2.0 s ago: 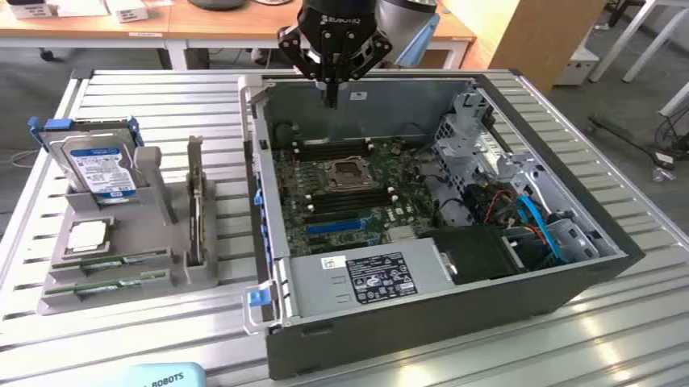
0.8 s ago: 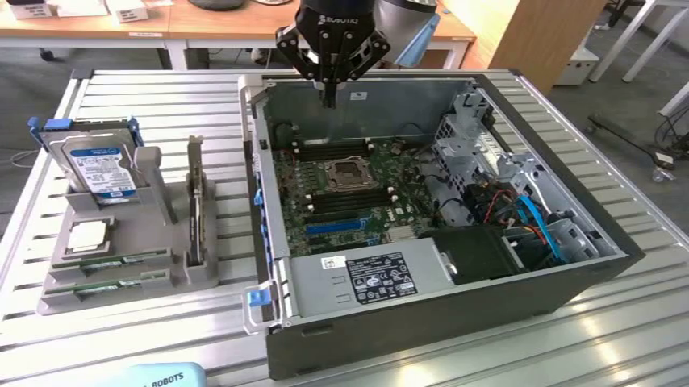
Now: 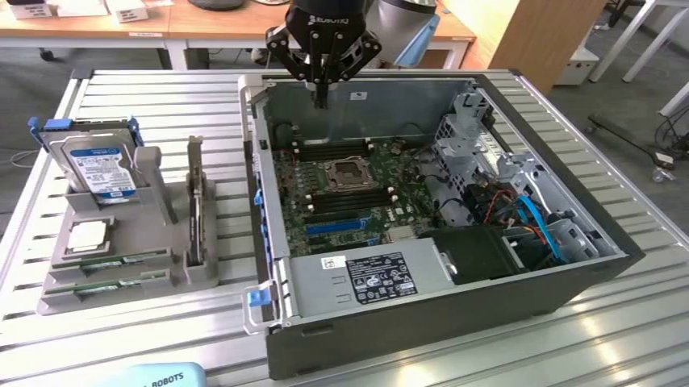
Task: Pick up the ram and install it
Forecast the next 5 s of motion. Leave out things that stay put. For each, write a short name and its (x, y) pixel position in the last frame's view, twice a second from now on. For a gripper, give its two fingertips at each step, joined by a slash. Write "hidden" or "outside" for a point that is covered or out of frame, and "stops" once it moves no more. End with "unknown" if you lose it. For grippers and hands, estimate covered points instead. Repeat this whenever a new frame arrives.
gripper: (319, 103)/(319, 103) (312, 104)/(312, 104) (304, 105)/(304, 105) (294, 106)/(294, 106) (284, 106)/(284, 106) (272, 107)/(272, 107) (260, 108)/(260, 108) (248, 108)/(248, 108) (236, 109)/(236, 109) (223, 109)/(223, 109) (211, 110)/(210, 110)

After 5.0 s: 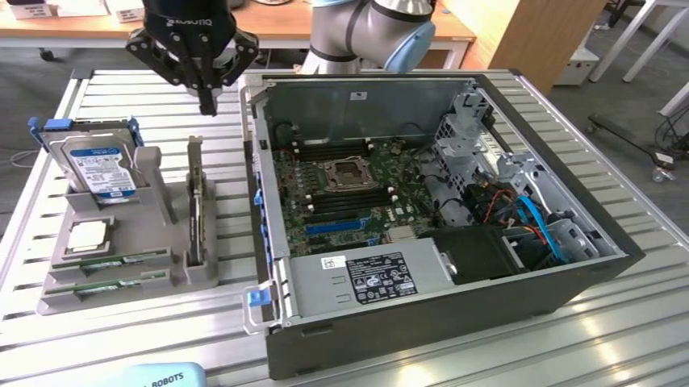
gripper: (211, 110)/(210, 110) (198, 110)/(198, 110) (184, 111)/(184, 111) (170, 112)/(170, 112) (156, 113)/(156, 113) (142, 114)/(141, 114) (128, 115)/(128, 115) (117, 116)/(117, 116) (112, 116)/(112, 116) (111, 117)/(111, 117) (107, 121)/(107, 121)

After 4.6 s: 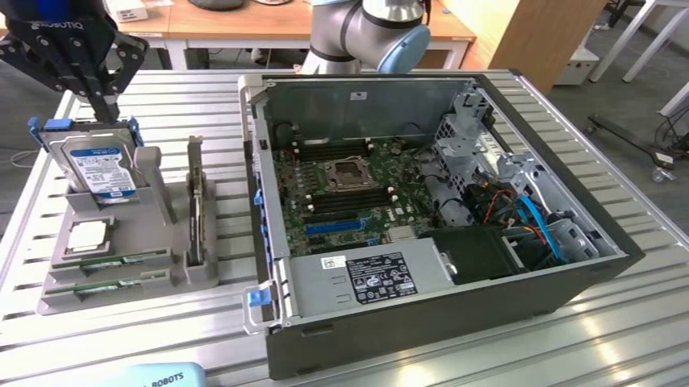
gripper: (111, 117)/(110, 117) (106, 122)/(106, 122) (104, 128)/(104, 128) (102, 134)/(101, 134) (99, 141)/(99, 141) (97, 147)/(97, 147) stops

